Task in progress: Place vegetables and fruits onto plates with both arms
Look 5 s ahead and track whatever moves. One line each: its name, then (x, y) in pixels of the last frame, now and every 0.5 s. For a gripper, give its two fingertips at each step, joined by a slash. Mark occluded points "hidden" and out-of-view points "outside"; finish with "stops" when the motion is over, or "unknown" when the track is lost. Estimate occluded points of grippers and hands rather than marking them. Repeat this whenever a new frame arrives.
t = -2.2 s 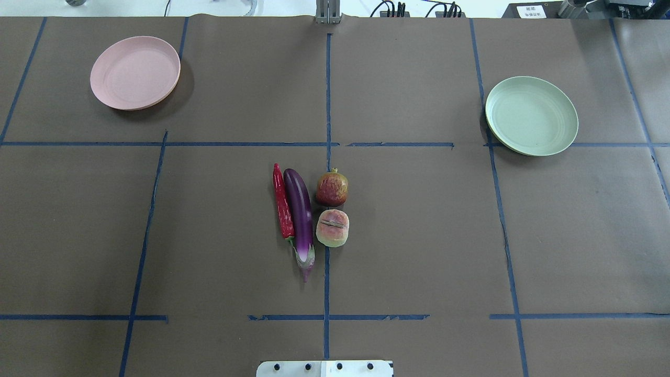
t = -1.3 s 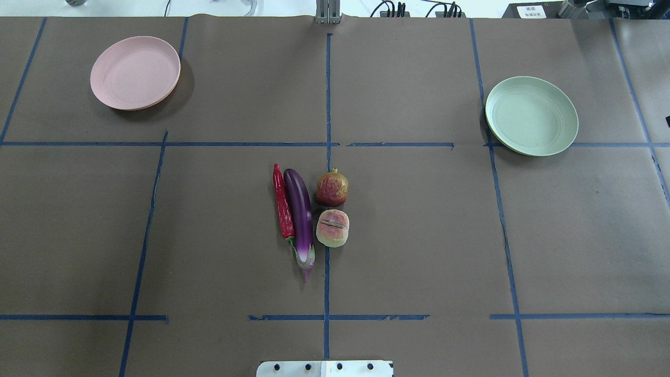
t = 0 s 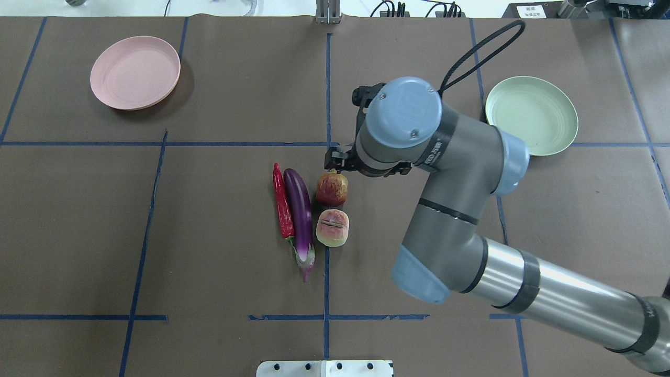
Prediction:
pale pink-green peach: (332, 227) (332, 227) (332, 227) (335, 217) (343, 196) (379, 165) (488, 128) (550, 130) (550, 136) stops
robot's right gripper: (338, 170)/(381, 173) (304, 191)/(346, 193) (314, 215)/(354, 216) (317, 224)/(353, 224) (310, 213)/(339, 215) (362, 153)/(393, 153) (484, 120)/(511, 114) (536, 129)/(563, 120) (516, 118)/(552, 108) (415, 121)/(453, 120) (318, 165)/(359, 167)

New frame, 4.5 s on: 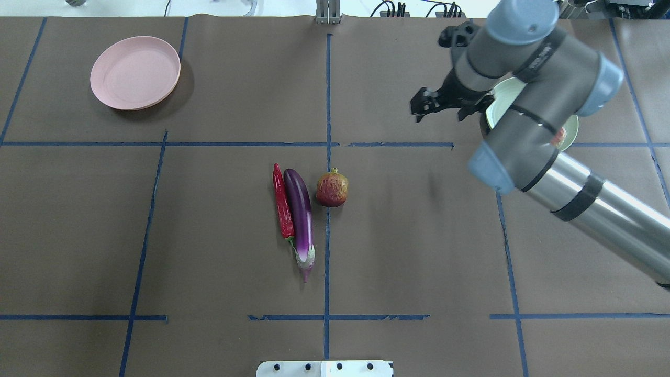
red pomegranate: (332, 188) (332, 188) (332, 188) (332, 188) (332, 188) (328, 187) (373, 145) (455, 98) (518, 96) (523, 105) (523, 104)
robot's right gripper: (422, 119)/(460, 118) (320, 162)/(362, 165) (306, 185)/(347, 187) (312, 190)/(352, 190) (312, 190)/(350, 190) (312, 192)/(347, 192) (329, 149)/(359, 150) (444, 100)/(472, 93) (513, 104)/(539, 94) (514, 102)/(547, 90) (554, 74)/(589, 66)

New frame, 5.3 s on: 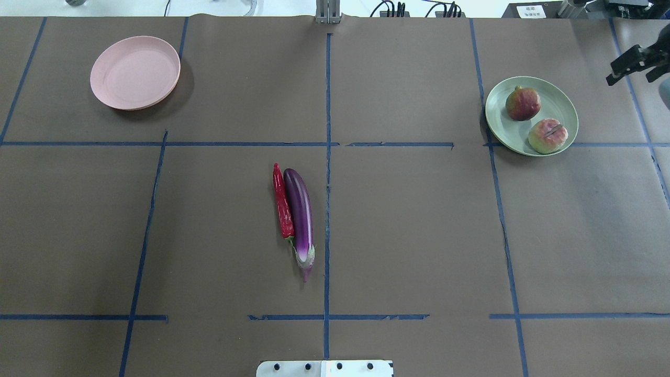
purple eggplant: (300, 220) (300, 220) (300, 220) (300, 220) (300, 220) (300, 220) (300, 220) (300, 220) (300, 220) (302, 219) (293, 206)
robot's left gripper: outside outside outside outside outside/(35, 126) (149, 166)/(191, 165) (235, 213)/(276, 207) (278, 237)/(312, 227) (288, 246)/(317, 237) (293, 253)/(319, 245) (306, 241)/(319, 238)
robot's right gripper: (607, 84)/(643, 81) (667, 131)/outside outside outside outside stops

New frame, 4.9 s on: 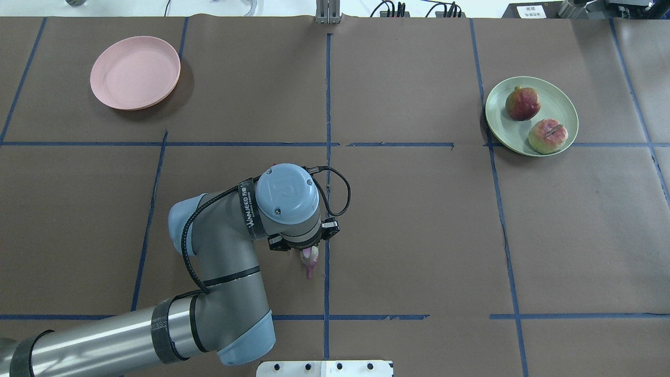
purple eggplant: (304, 218) (253, 165) (202, 112) (150, 60) (148, 59) (149, 63) hidden (150, 65) stops
red chili pepper: hidden hidden hidden (283, 204) (283, 204) (283, 204) (283, 204) (283, 204) (283, 204) (236, 158) (185, 107)
robot's left gripper: (303, 246)/(316, 243) (302, 195)/(312, 192) (204, 100)/(214, 97) (143, 79)/(152, 78) (135, 88)/(153, 88) (135, 79)/(172, 75) (207, 142)/(246, 135) (262, 218)/(301, 212) (271, 234)/(302, 229) (278, 222)/(290, 220) (212, 140)/(224, 138)

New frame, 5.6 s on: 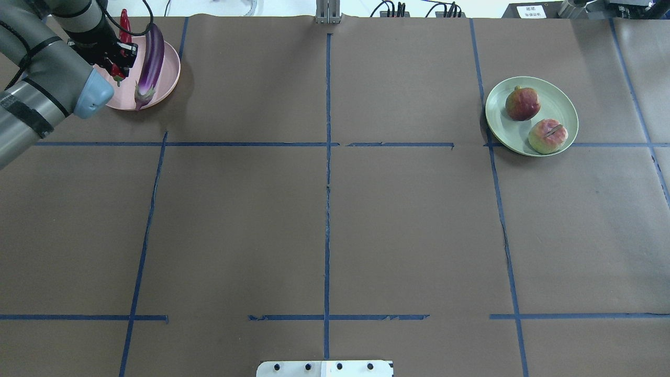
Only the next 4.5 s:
red chili pepper: (124, 46) (126, 63) (127, 69) stops
robot's left gripper: (117, 75)/(128, 75) (114, 70)/(132, 72) (98, 60)/(135, 65) (7, 42)/(42, 49) outside outside outside outside outside outside

